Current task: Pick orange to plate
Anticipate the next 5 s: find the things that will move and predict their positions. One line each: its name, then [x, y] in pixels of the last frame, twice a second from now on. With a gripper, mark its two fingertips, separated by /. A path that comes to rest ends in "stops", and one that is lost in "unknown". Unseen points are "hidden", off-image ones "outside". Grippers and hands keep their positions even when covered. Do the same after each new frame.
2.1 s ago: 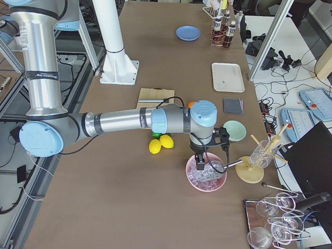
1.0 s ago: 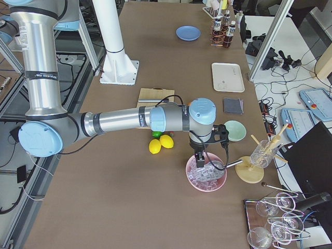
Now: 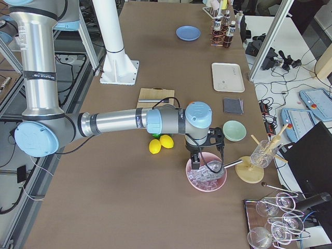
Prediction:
robot's left gripper: outside outside outside outside outside outside outside outside/[191, 3] [190, 11]/[189, 14] [188, 24]/[187, 26] [189, 29]/[188, 31]
robot's right gripper: [192, 147]/[194, 166] [186, 149]/[186, 168] [186, 149]/[187, 168] [185, 149]/[186, 168] [185, 149]/[186, 167] [187, 147]/[188, 166] [190, 143]/[192, 162] [197, 128]/[200, 145] [200, 116]/[201, 131] [201, 108]/[202, 122] [202, 107]/[202, 121]

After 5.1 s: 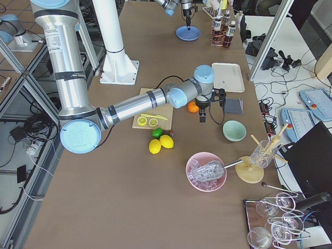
blue plate: [188, 33] [189, 34] [190, 37] [192, 40] [189, 47] [181, 58] [172, 70] [172, 71] stops
robot's left gripper: [189, 29]/[188, 31] [188, 29]/[188, 29] [191, 27]/[191, 27] [191, 32]/[191, 32] [189, 42]/[189, 42] [178, 56]/[178, 57] [172, 64]/[172, 64] [171, 63]/[172, 64] [171, 59]/[173, 63] stops
robot's right gripper: [202, 107]/[202, 121] [202, 108]/[202, 122] [202, 108]/[202, 122] [200, 102]/[201, 115] [196, 90]/[196, 102] [195, 87]/[194, 98] [194, 88]/[193, 99] [194, 90]/[192, 101] [193, 95]/[192, 105] [193, 100]/[192, 110] [193, 102]/[192, 111]

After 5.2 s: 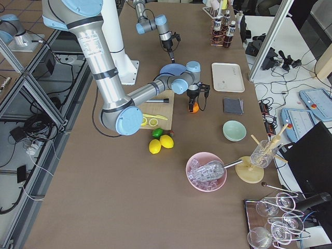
orange: [193, 107] [195, 99] [193, 91] [184, 80] [178, 73] stops
robot's left gripper: [171, 59]/[173, 63] [172, 58]/[174, 62] [177, 52]/[178, 57] [185, 40]/[185, 45] [190, 32]/[190, 36] [189, 31]/[189, 35] [189, 30]/[190, 35] [189, 30]/[190, 35] [187, 27]/[187, 32] [188, 11]/[186, 17] outside
robot's right gripper: [193, 103]/[191, 112] [196, 98]/[194, 106] [193, 85]/[192, 93] [184, 74]/[183, 81] [176, 69]/[175, 76] [174, 70]/[173, 77] [175, 71]/[174, 78] [174, 68]/[174, 76] [174, 60]/[172, 68] [182, 70]/[181, 78] [191, 92]/[194, 102]

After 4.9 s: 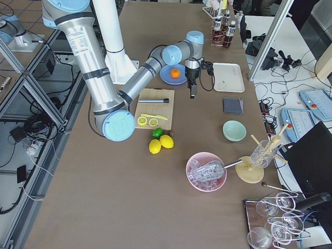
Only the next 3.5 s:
robot's right gripper: [189, 89]/[192, 99] [195, 119]/[200, 133] [185, 141]/[189, 159] [176, 150]/[179, 169] [177, 152]/[179, 171] [179, 151]/[181, 170] [183, 149]/[185, 168] [184, 148]/[186, 167]

